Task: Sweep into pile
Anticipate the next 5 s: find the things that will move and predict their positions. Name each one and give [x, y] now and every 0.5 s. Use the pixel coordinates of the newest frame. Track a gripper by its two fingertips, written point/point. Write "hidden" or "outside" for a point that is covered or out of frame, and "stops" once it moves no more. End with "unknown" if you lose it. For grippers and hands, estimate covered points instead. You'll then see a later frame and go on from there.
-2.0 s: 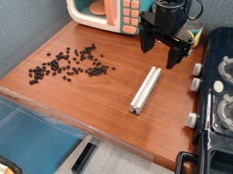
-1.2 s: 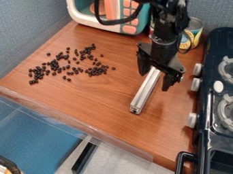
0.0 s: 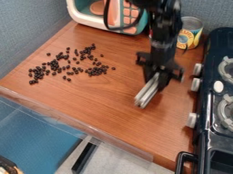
silver aluminum bar: [154, 85] [143, 53] [106, 52] [75, 65] [47, 77] [35, 84] [34, 88] [35, 88] [37, 87] [41, 83] [47, 78]
black robot gripper: [148, 84]/[160, 91] [137, 55]/[151, 58] [99, 57]/[112, 55] [68, 70]/[82, 67] [40, 82]/[54, 77] [28, 90]/[41, 83] [27, 94]/[39, 86] [28, 94]/[41, 87] [31, 93]/[43, 85] [34, 88]/[46, 81] [41, 83]/[52, 76]

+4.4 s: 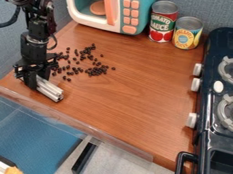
silver aluminum bar: [39, 84] [46, 79] [52, 75] [60, 70] [69, 65] [77, 61] [83, 65] [73, 67] [58, 74] [50, 74] [42, 74]
black beans: [71, 64] [72, 63] [73, 62] [76, 61] [79, 59] [82, 58] [83, 59] stops
black robot gripper: [33, 89]/[45, 82] [40, 84]/[51, 77] [46, 79]/[56, 71] [54, 74]/[64, 66] [63, 69]/[72, 61] [71, 66]/[80, 58] [77, 69]/[86, 61] [67, 71]/[77, 63] [53, 80]/[63, 72] [45, 79]/[55, 71] [37, 78]/[47, 70]

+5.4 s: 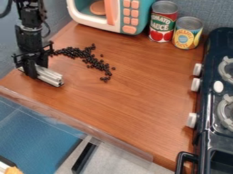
silver aluminum bar: [40, 74] [40, 70] [47, 64] [62, 61] [73, 58] [79, 55] [92, 48] [116, 54] [131, 59] [128, 72] [124, 75]
black beans: [83, 59] [83, 59] [84, 58] [85, 58] [86, 56] [88, 55] stops
black robot gripper: [34, 78]/[44, 70] [35, 75]/[44, 66] [41, 69]/[50, 61] [57, 66]/[65, 57] [68, 63]/[76, 54] [75, 60]/[82, 52] [87, 54]/[94, 45] [109, 60]/[121, 55] [123, 64]/[138, 65] [124, 70]/[135, 77] [122, 72]/[128, 81]

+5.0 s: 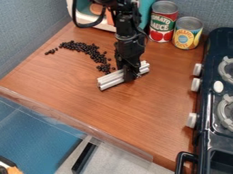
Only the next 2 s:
silver aluminum bar: [124, 75] [122, 73] [110, 64] [95, 55] [88, 54]
black beans: [88, 54] [88, 53] [83, 51] [77, 49] [74, 49]
black robot gripper: [122, 72]/[128, 81] [120, 70]/[127, 79] [106, 61]/[115, 68] [90, 52]/[101, 58] [83, 51]/[95, 56]

